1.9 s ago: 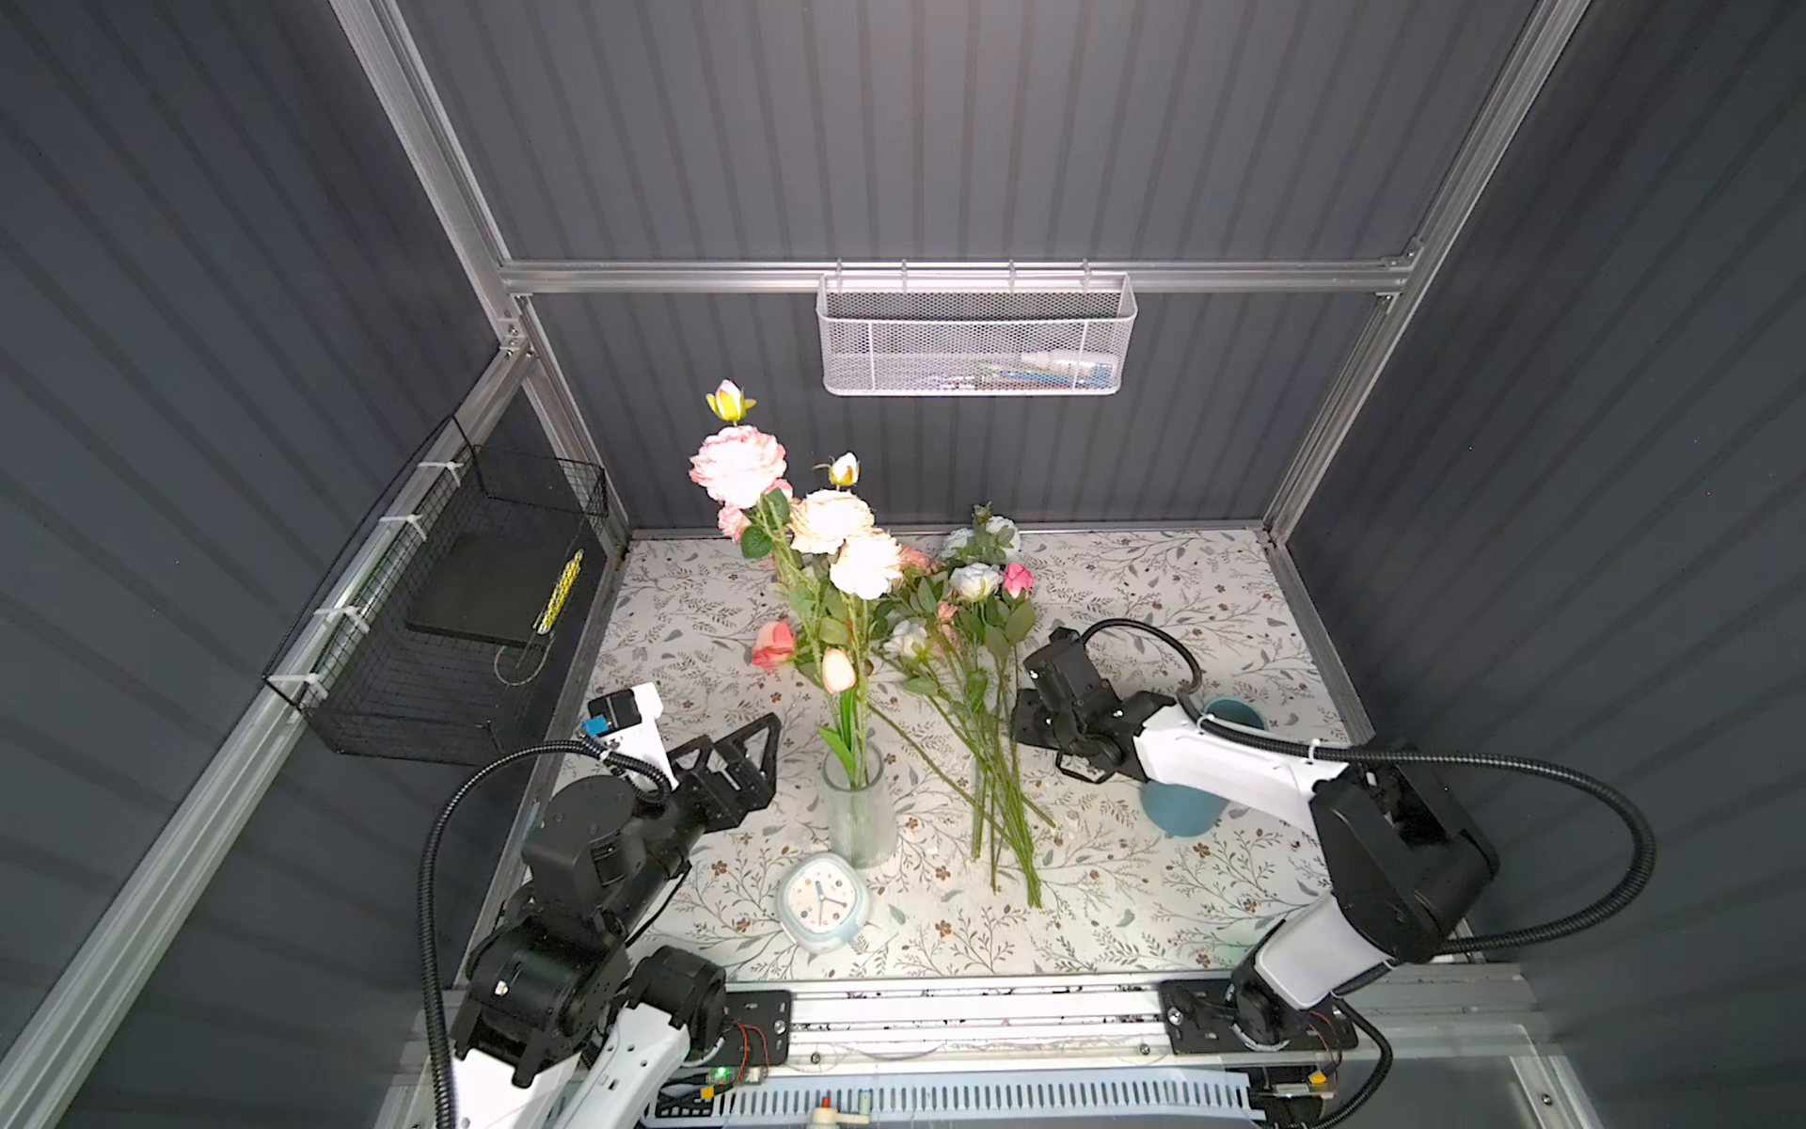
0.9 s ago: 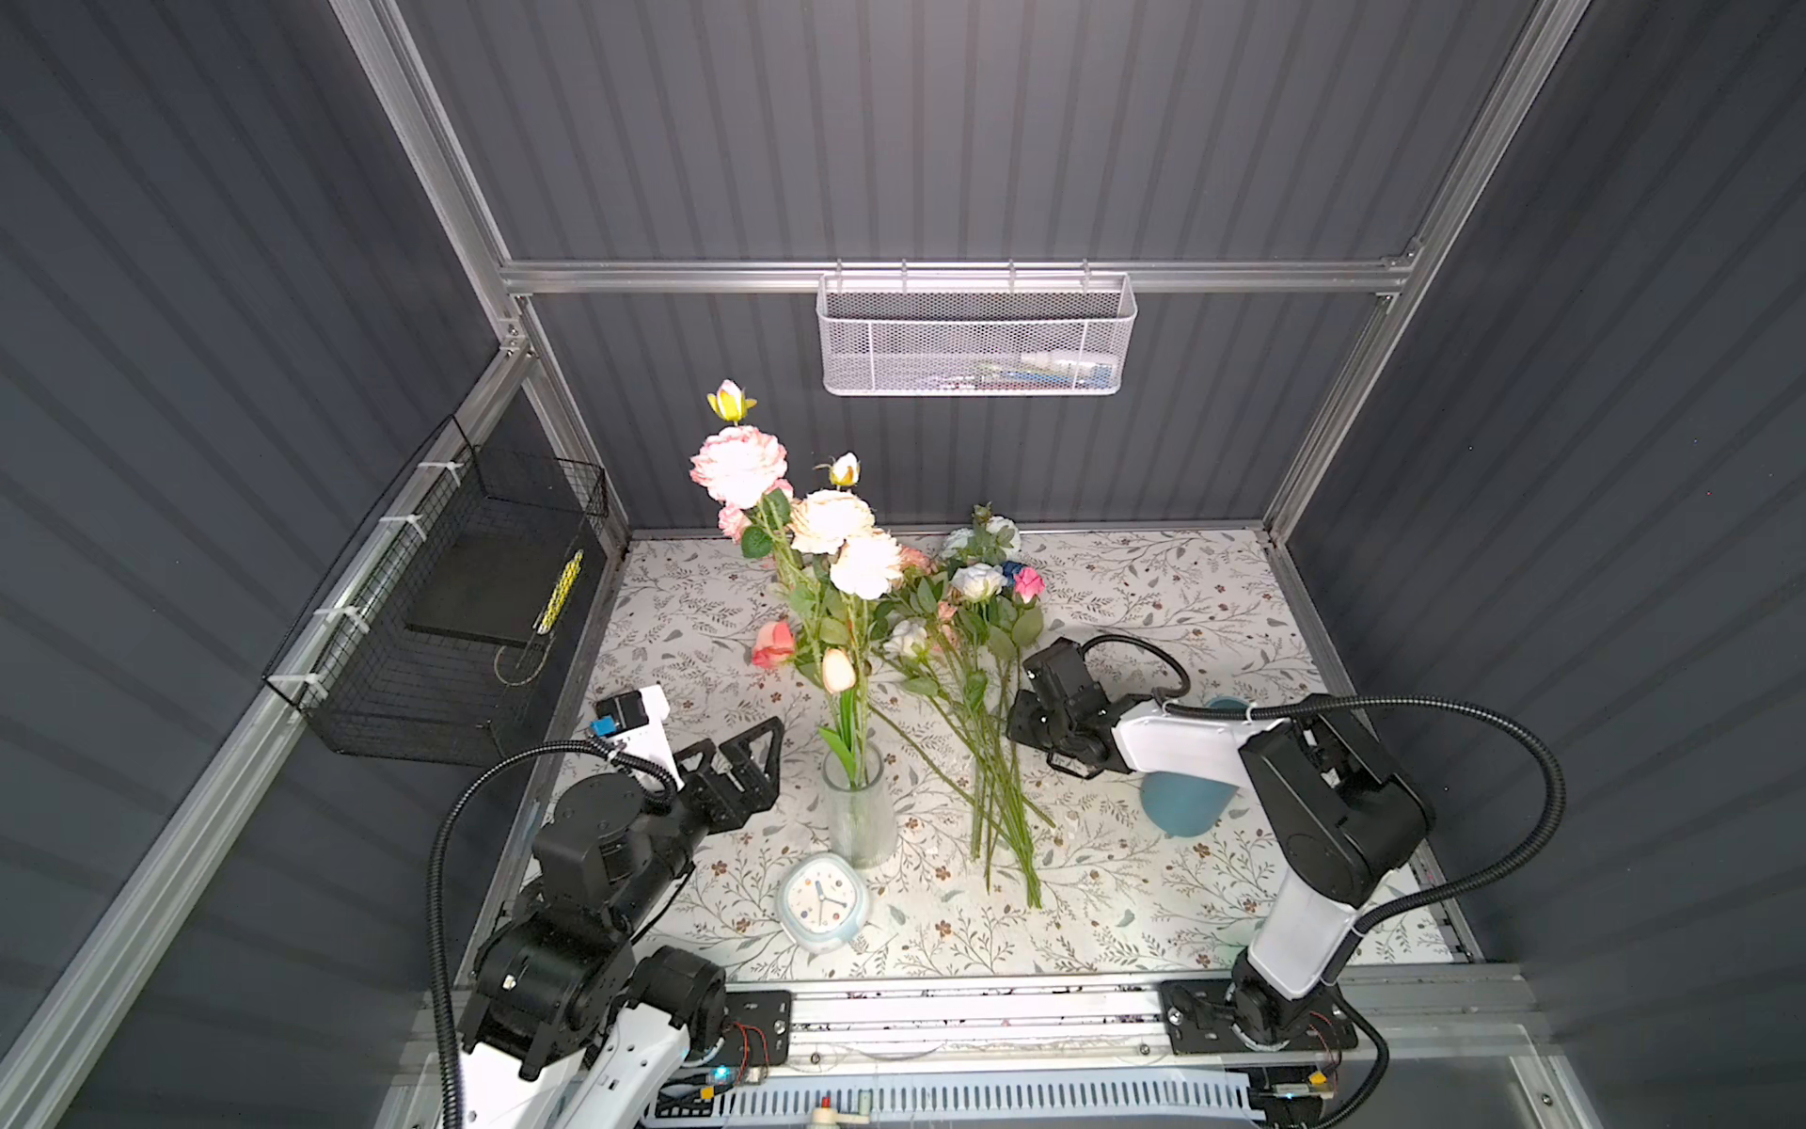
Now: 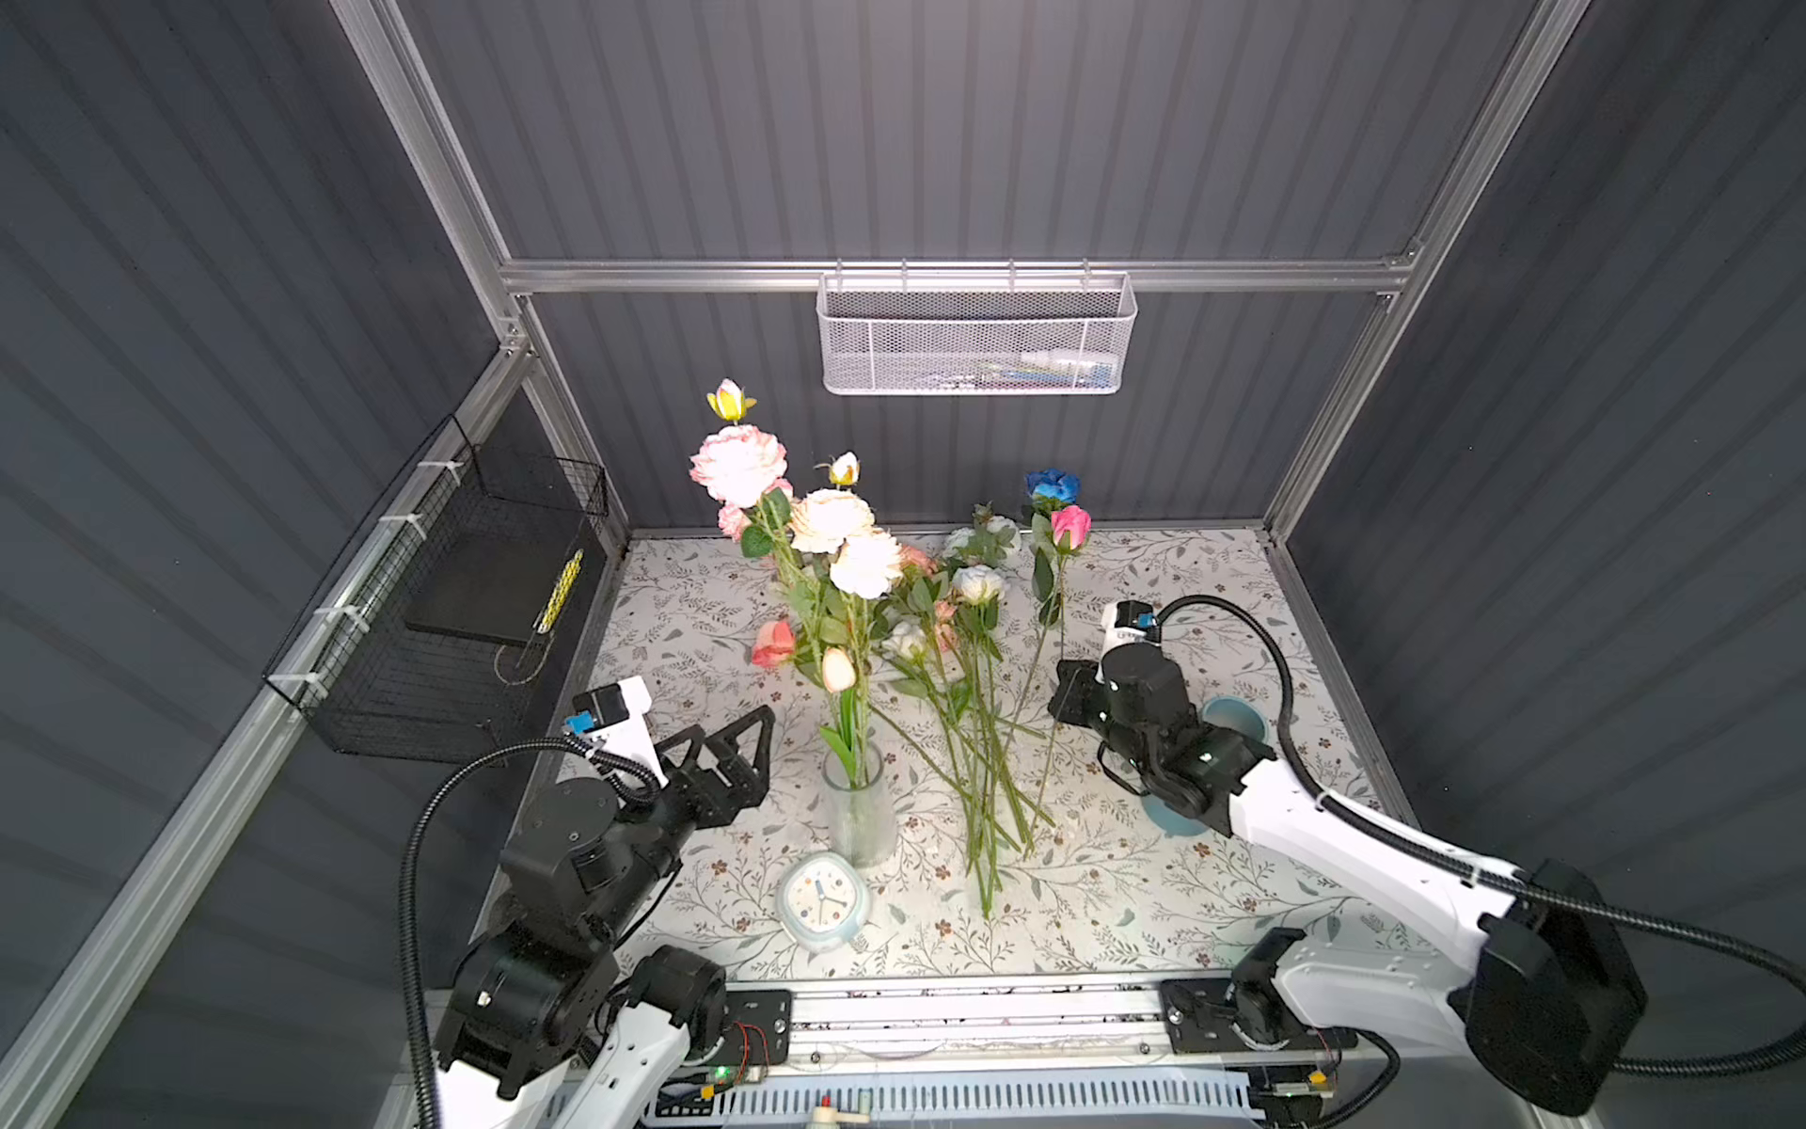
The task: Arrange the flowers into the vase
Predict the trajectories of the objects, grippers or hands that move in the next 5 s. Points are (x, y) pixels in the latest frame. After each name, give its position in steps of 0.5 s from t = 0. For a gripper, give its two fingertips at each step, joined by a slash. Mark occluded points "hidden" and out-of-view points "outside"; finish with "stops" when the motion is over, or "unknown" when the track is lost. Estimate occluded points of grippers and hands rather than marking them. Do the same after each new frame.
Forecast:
blue rose: (1050, 615) (1033, 631) (1016, 646) (962, 598) (898, 534) (786, 564) (656, 624) (578, 553) (655, 536) (718, 570) (780, 603)
small hot pink rose: (1050, 649) (1018, 665) (986, 680) stops
robot's left gripper: (707, 728)/(772, 712) (699, 721)/(766, 706) (700, 725)/(767, 710) (692, 721)/(761, 707) (703, 667)/(763, 684) (775, 642)/(808, 675) (792, 658)/(793, 659) (723, 596)/(725, 598) (735, 567)/(738, 568) (771, 590)/(774, 591) (767, 632)/(821, 639)
robot's right gripper: (1060, 666)/(1062, 666) (1009, 667)/(1010, 668) (1022, 688)/(1023, 688) (1049, 670)/(1051, 670) (1015, 663)/(1017, 662) (869, 733)/(870, 731) (839, 758)/(844, 744) (960, 725)/(983, 680) (1003, 724)/(1027, 683) (1009, 724)/(1035, 685) (990, 722)/(1021, 687)

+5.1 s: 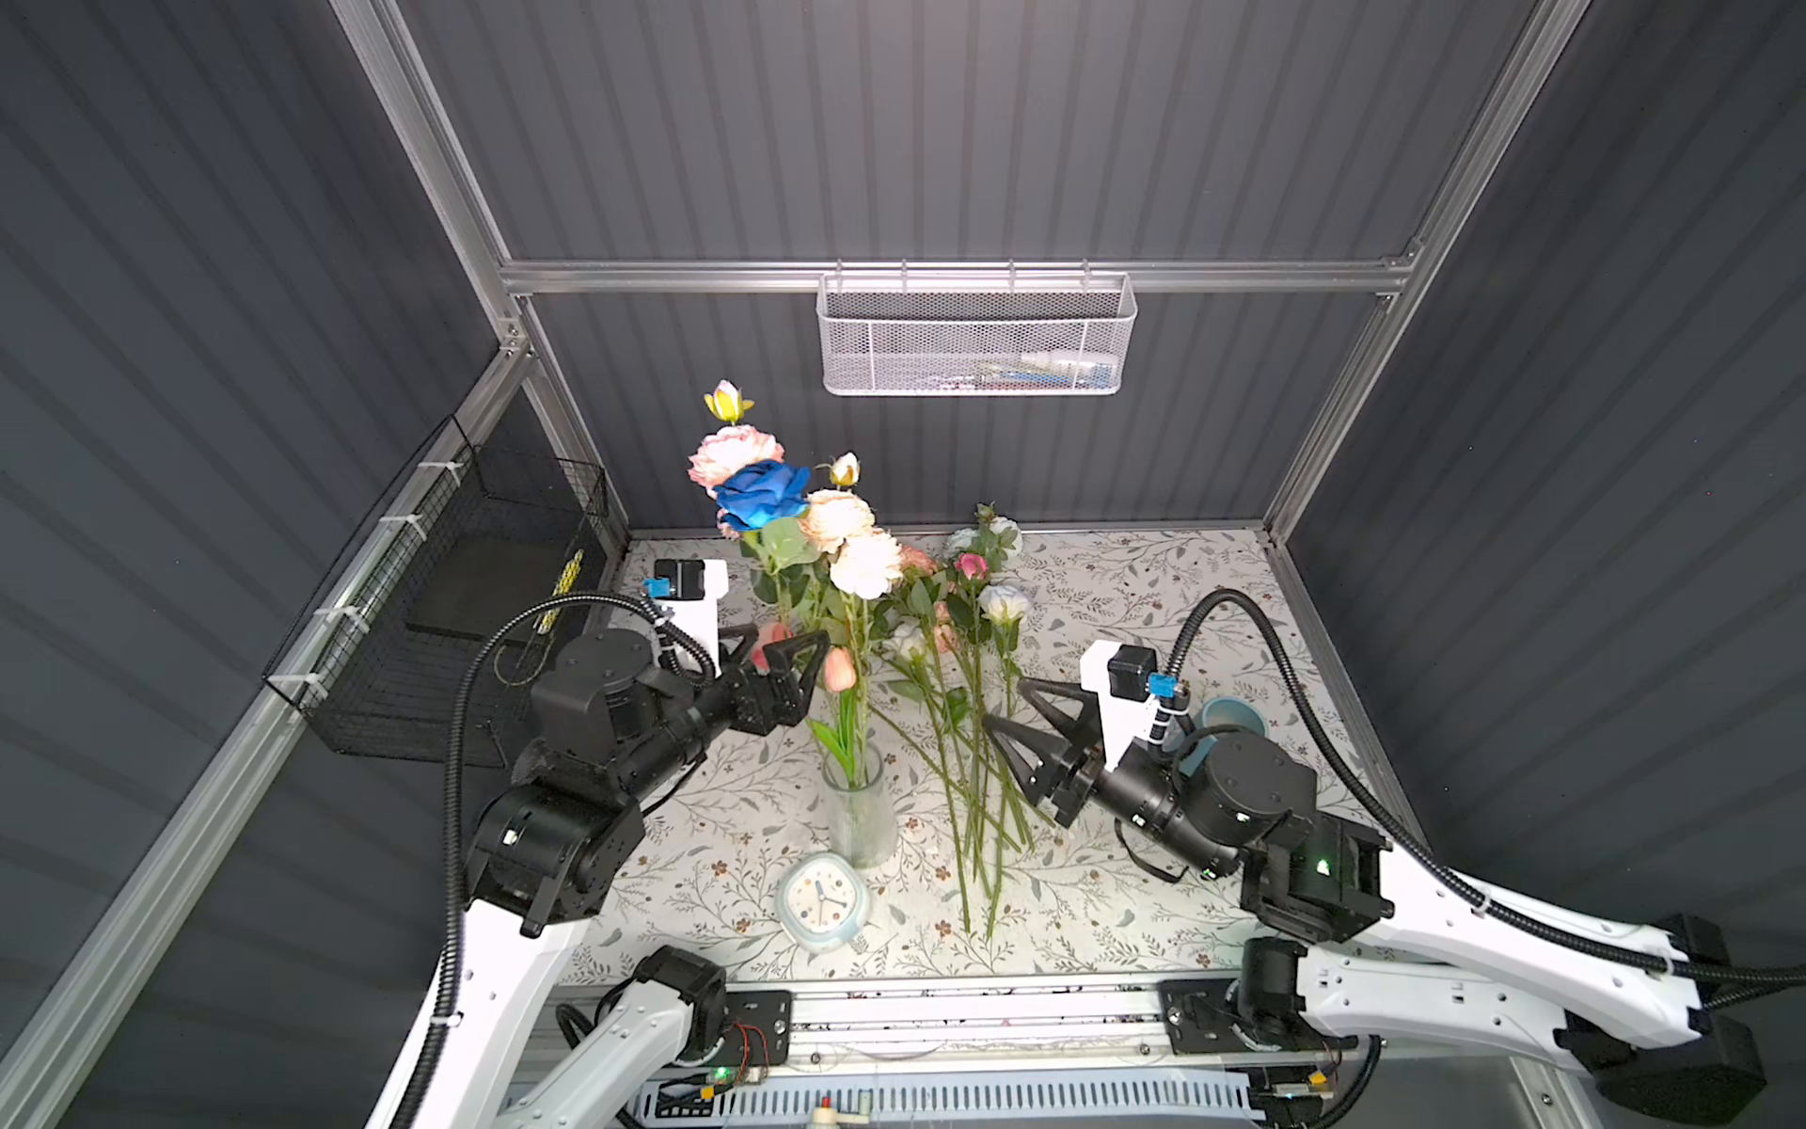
peach peony stem with two blooms and a bud: (951, 683) (951, 683) (951, 683) (949, 678) (951, 657) (963, 554) (956, 426) (913, 439) (869, 452) (841, 579) (841, 573)
robot's left gripper: (759, 629)/(825, 637) (671, 625)/(752, 627) (658, 698)/(735, 690) (667, 735)/(741, 722) (666, 737)/(740, 723) (663, 736)/(737, 722) (655, 733)/(730, 718) stops
robot's right gripper: (987, 719)/(1020, 683) (981, 706)/(1020, 686) (944, 734)/(973, 728) (939, 729)/(955, 726) (953, 711)/(956, 710) (996, 673)/(1000, 672) (936, 647)/(939, 644) (882, 608)/(886, 605) (875, 648)/(879, 645) (851, 698)/(877, 677) (902, 723)/(947, 687)

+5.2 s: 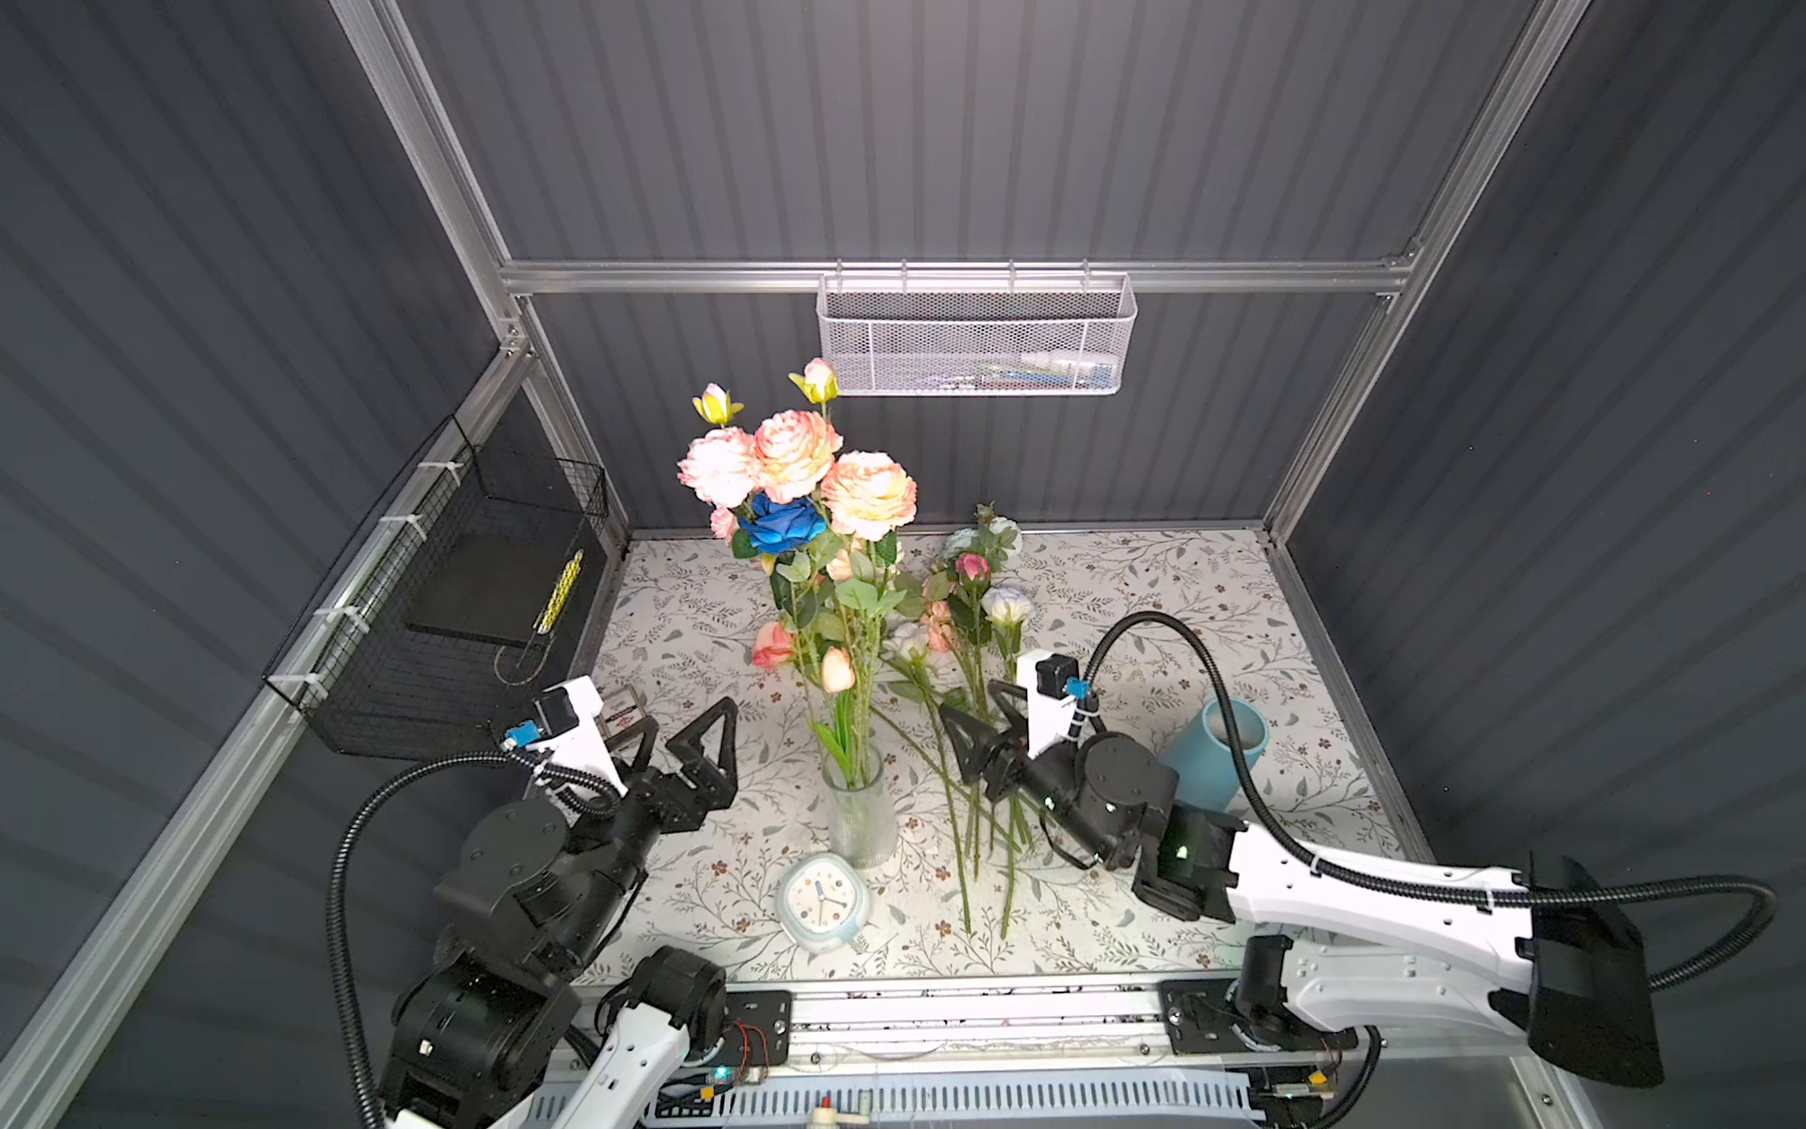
white rose: (1005, 737) (1005, 737) (1005, 737) (1005, 737) (1038, 700) (1022, 634) (962, 571) (878, 579) (830, 652) (807, 658) (774, 663)
robot's right gripper: (942, 708)/(988, 684) (968, 698)/(1001, 698) (1004, 696)/(1028, 699) (1014, 695)/(1017, 695) (1039, 660)/(1041, 660) (1020, 644)/(1023, 643) (919, 600)/(922, 596) (856, 589)/(860, 585) (838, 665)/(844, 659) (854, 723)/(900, 677) (930, 733)/(977, 701)

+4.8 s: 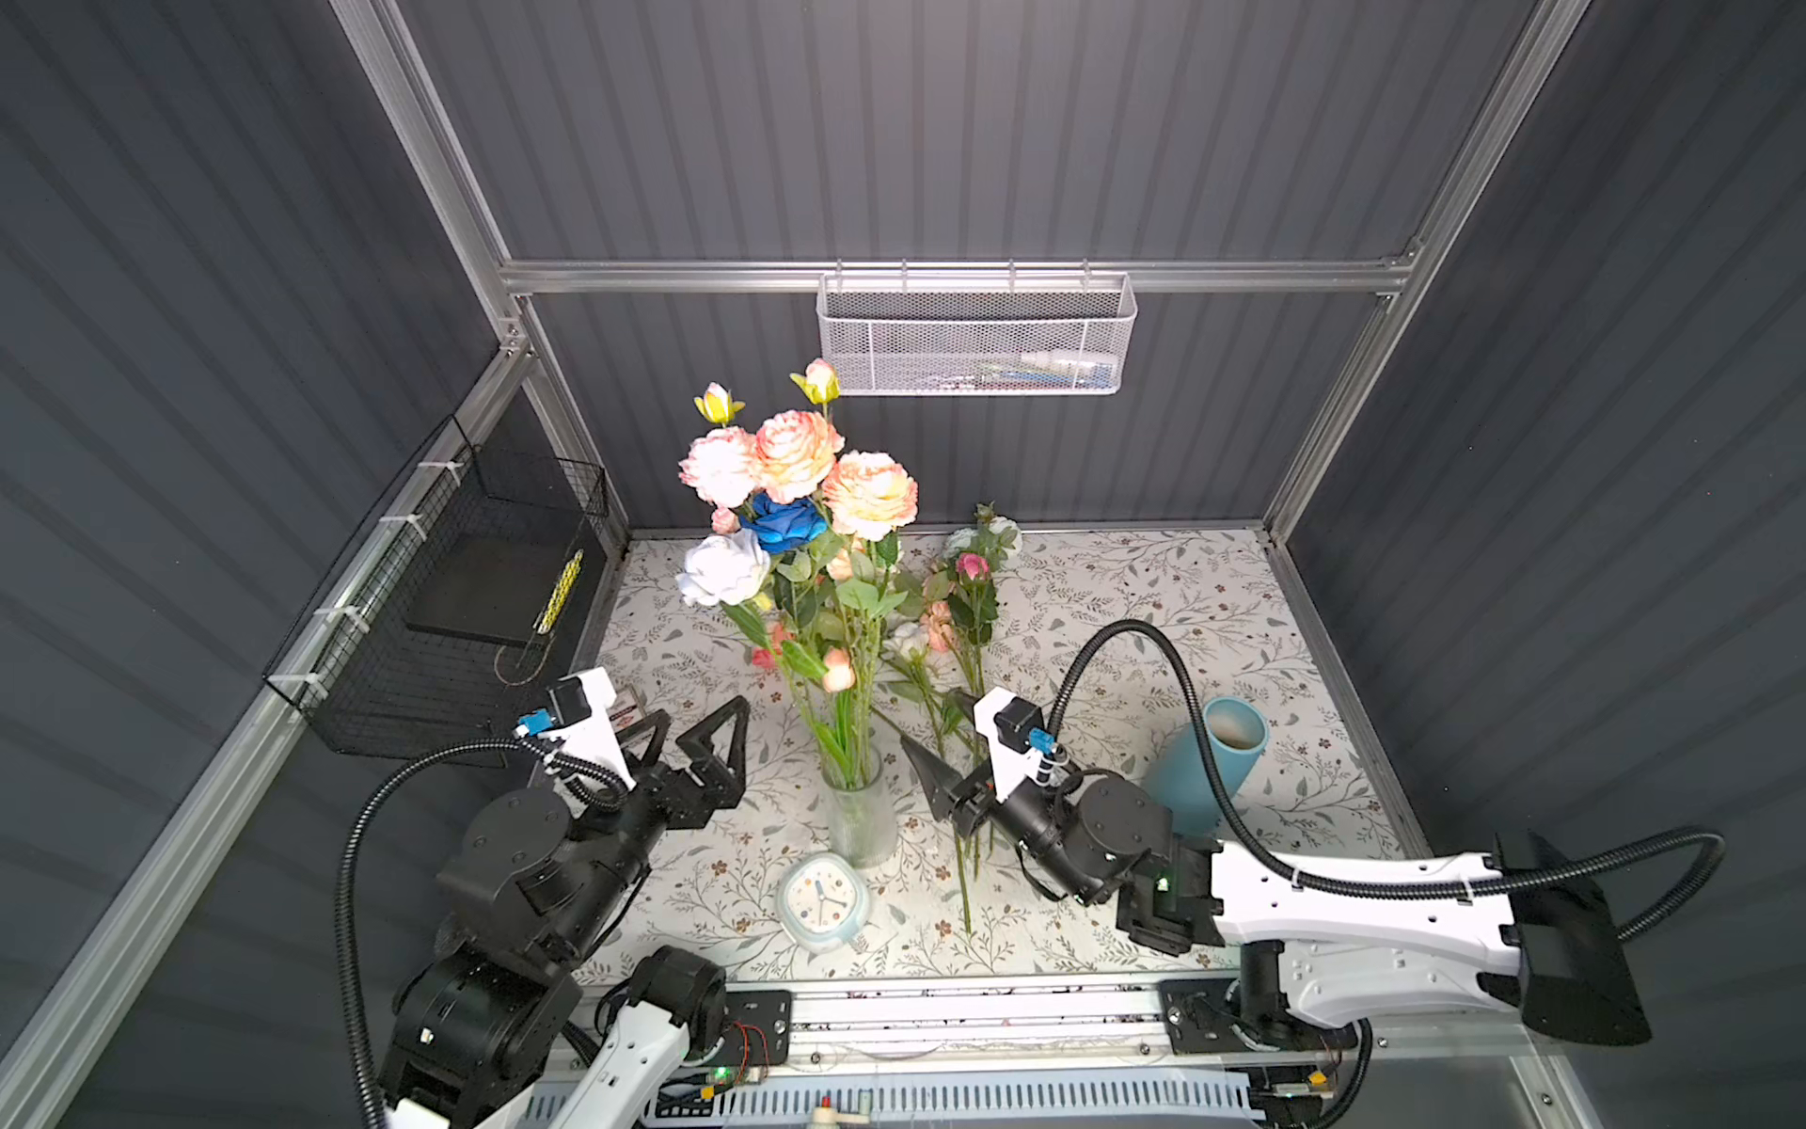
white rose: (937, 754) (937, 754) (937, 754) (937, 754) (946, 708) (960, 639) (976, 570) (968, 508) (861, 607) (866, 660) (892, 697)
robot's right gripper: (904, 739)/(954, 696) (955, 721)/(995, 709) (929, 745)/(952, 738) (932, 749)/(943, 746) (946, 737)/(949, 737) (991, 653)/(993, 652) (1005, 626)/(1007, 625) (918, 586)/(921, 583) (865, 640)/(868, 637) (870, 697)/(879, 688) (894, 751)/(933, 718)

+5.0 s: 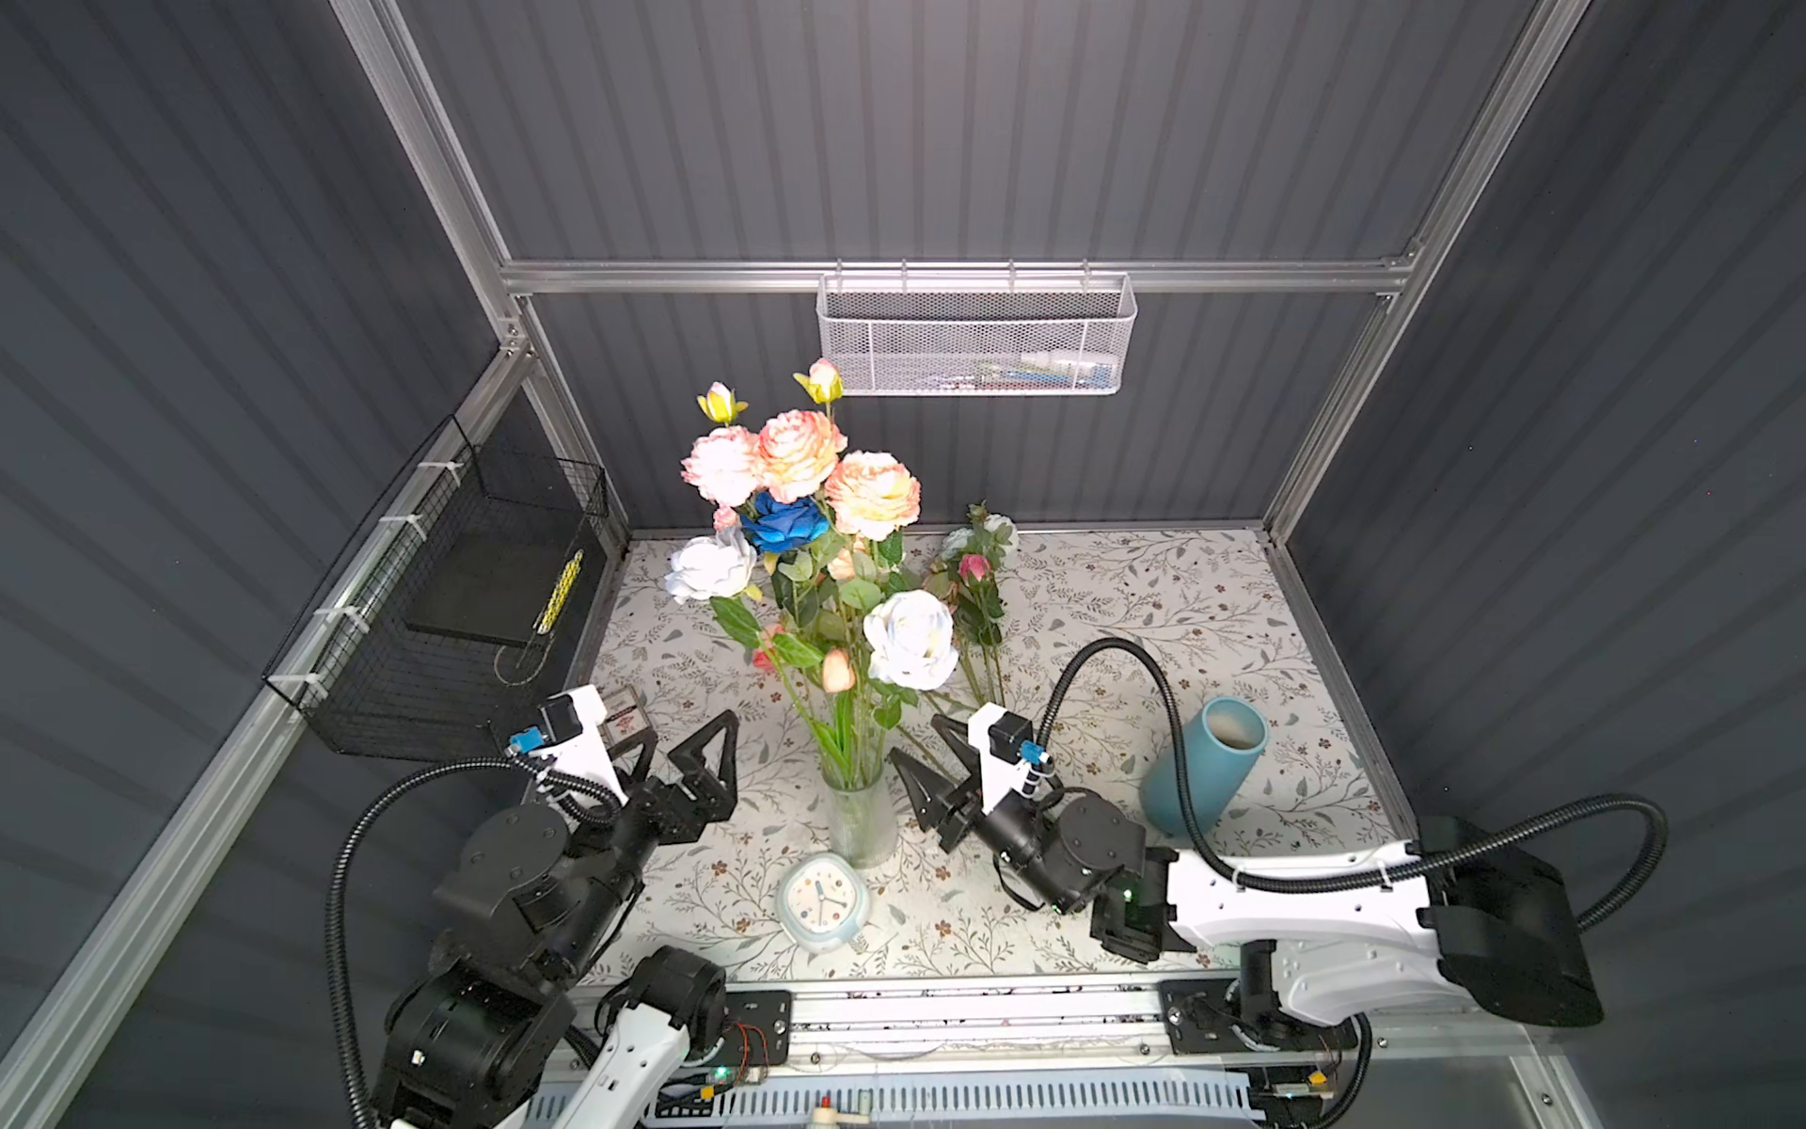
blue rose: (813, 638) (813, 638) (813, 638) (813, 638) (813, 638) (813, 638) (799, 633) (777, 616) (753, 596) (738, 566) (721, 538)
peach peony stem with two blooms and a bud: (841, 570) (841, 570) (841, 570) (841, 570) (841, 570) (841, 570) (830, 566) (803, 549) (773, 531) (756, 504) (738, 479)
white rose: (770, 663) (770, 663) (770, 663) (770, 663) (770, 663) (770, 663) (757, 657) (733, 640) (708, 621) (694, 588) (678, 557)
white rose: (892, 697) (896, 700) (897, 700) (897, 700) (897, 700) (897, 700) (882, 698) (857, 680) (832, 658) (807, 631) (781, 606)
clear glass vase: (861, 807) (861, 807) (861, 807) (861, 807) (861, 807) (858, 807) (844, 803) (826, 787) (807, 768) (787, 738) (766, 710)
robot's left gripper: (659, 729)/(736, 715) (707, 773)/(776, 758) (737, 800)/(800, 770) (726, 787)/(788, 745) (756, 750)/(805, 703) (784, 749)/(820, 699) (779, 751)/(816, 699) (737, 751)/(775, 695) (695, 764)/(729, 701) (692, 780)/(726, 716) (683, 814)/(718, 746)
robot's right gripper: (894, 751)/(933, 718) (920, 790)/(961, 757) (904, 879)/(933, 846) (895, 867)/(920, 841) (898, 870)/(920, 846) (888, 864)/(910, 842) (874, 855)/(896, 833) (856, 841)/(878, 818) (835, 810)/(858, 789) (811, 777)/(834, 758) (788, 753)/(810, 735)

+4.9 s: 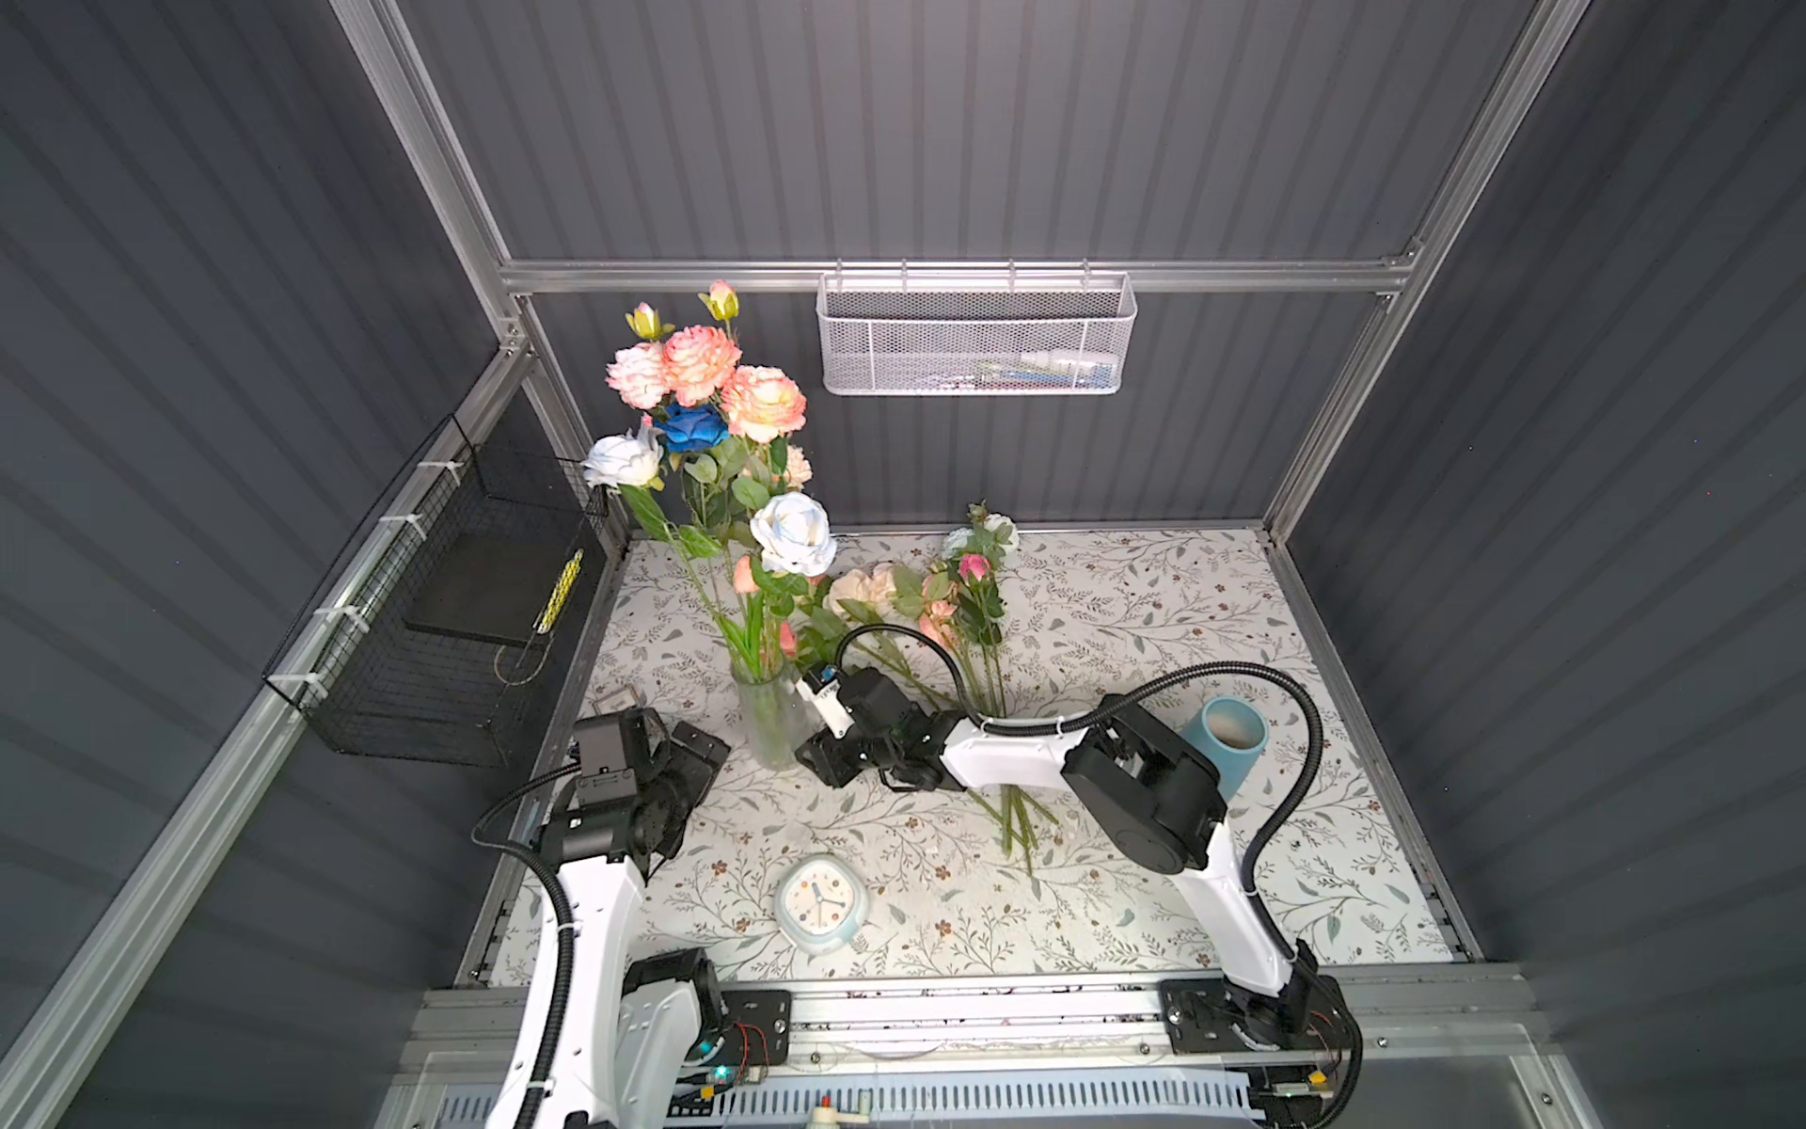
white rose: (683, 562) (660, 539) stops
white rose: (787, 610) (756, 590) stops
clear glass vase: (770, 714) (748, 692) stops
small hot pink rose: (985, 683) (985, 683) (985, 683) (985, 683) (985, 683) (985, 683) (984, 685) (968, 703) (948, 725) stops
coral rose stem: (880, 692) (880, 692) (880, 692) (880, 692) (880, 692) (880, 692) (880, 692) (867, 701) (847, 714) stops
pale pink flower stem: (934, 680) (934, 680) (934, 680) (934, 680) (934, 680) (934, 680) (932, 681) (910, 692) (883, 706) stops
small peach rose: (971, 720) (971, 720) (971, 720) (971, 720) (971, 720) (971, 720) (971, 720) (952, 734) (923, 756) stops
pale blue flower stem: (990, 649) (990, 649) (990, 649) (990, 649) (990, 649) (990, 649) (989, 650) (978, 668) (962, 692) stops
robot's left gripper: (683, 809)/(718, 742) (682, 822)/(718, 754) (680, 822)/(719, 753) (690, 808)/(730, 743) (743, 798)/(789, 748) (759, 795)/(807, 750) (763, 803)/(810, 758) (764, 801)/(812, 756) (784, 793)/(832, 755) (836, 794)/(893, 771) (838, 783)/(894, 760)
robot's right gripper: (793, 757)/(816, 739) (770, 736)/(793, 719) (772, 739)/(801, 718) (821, 761)/(853, 736) (924, 763)/(966, 739) (958, 720)/(1012, 708) (959, 714)/(1014, 709) (910, 776)/(961, 764) (936, 753)/(991, 739) (1137, 726)/(1192, 731) (1209, 729)/(1254, 737)

